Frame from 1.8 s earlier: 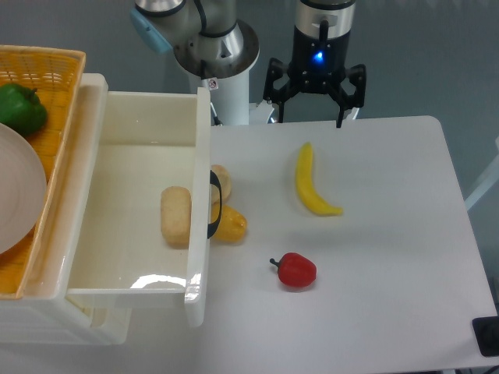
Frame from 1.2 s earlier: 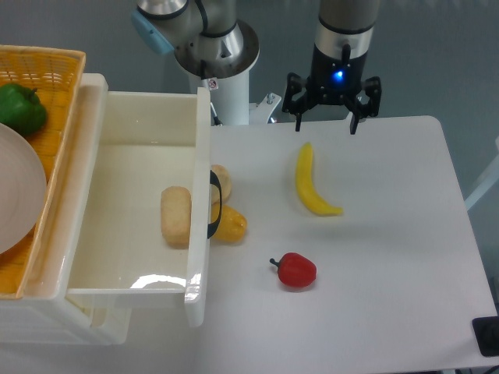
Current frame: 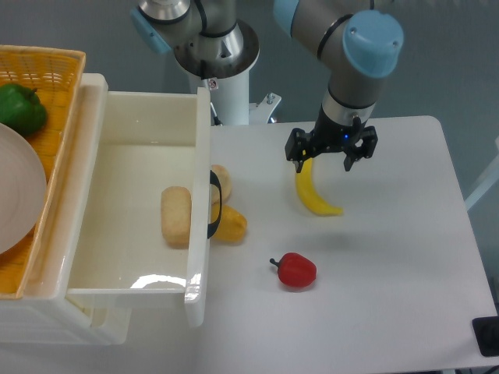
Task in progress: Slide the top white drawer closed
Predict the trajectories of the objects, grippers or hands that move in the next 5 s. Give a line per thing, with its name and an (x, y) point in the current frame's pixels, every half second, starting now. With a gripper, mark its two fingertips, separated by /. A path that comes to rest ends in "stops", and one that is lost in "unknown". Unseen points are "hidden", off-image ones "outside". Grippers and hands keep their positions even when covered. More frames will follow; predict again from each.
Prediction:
oblong bread loaf: (176, 216) (176, 216) (176, 216) (176, 216) (176, 216) (176, 216) (176, 216) (176, 216) (174, 215) (171, 214) (166, 215)
gripper: (343, 167)/(298, 168) (329, 184)/(286, 188) (314, 201)/(272, 203) (309, 213)/(268, 214) (293, 221)/(253, 221) (287, 224)/(247, 223) (277, 226)/(237, 224) (271, 226)/(230, 224) (268, 226)/(226, 224) (263, 226)/(222, 223) (261, 226)/(219, 223)

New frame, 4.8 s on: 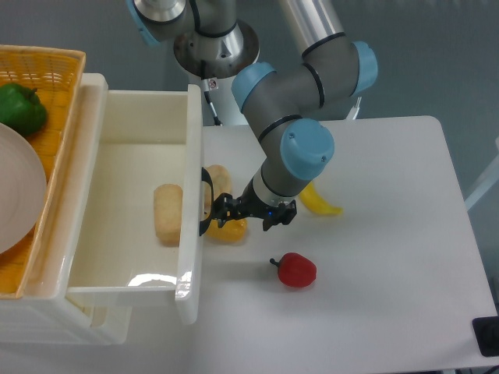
white drawer with black handle: (138, 200) (133, 201) (127, 202) (122, 203) (115, 204) (106, 204) (95, 203) (84, 203) (76, 203) (70, 203) (66, 203)
oblong bread loaf: (168, 214) (163, 215) (157, 216) (150, 217) (142, 219) (131, 218) (120, 217) (108, 217) hidden hidden hidden
gripper: (263, 226)/(221, 223) (259, 227)/(217, 223) (255, 226)/(212, 222) (248, 227)/(205, 223) (244, 227)/(200, 224) (234, 227)/(190, 223) (220, 226)/(176, 222) (212, 225)/(167, 222) (202, 225)/(157, 221) (196, 225)/(151, 221) (193, 225)/(147, 220)

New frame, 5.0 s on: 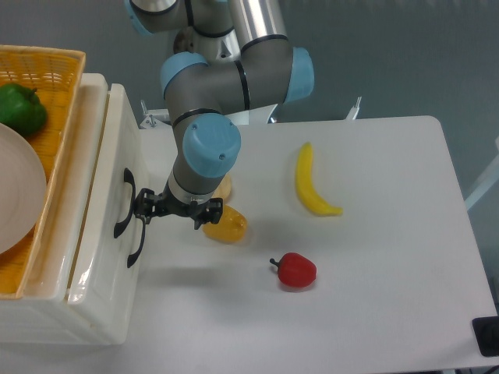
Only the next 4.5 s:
gripper: (193, 225)/(147, 220) (192, 225)/(146, 220) (190, 225)/(144, 220) (192, 226)/(146, 222) (221, 229)/(175, 226) (269, 223)/(223, 217) (306, 211)/(259, 204) (334, 201)/(288, 191) (358, 188)/(313, 174) (372, 180)/(327, 165)

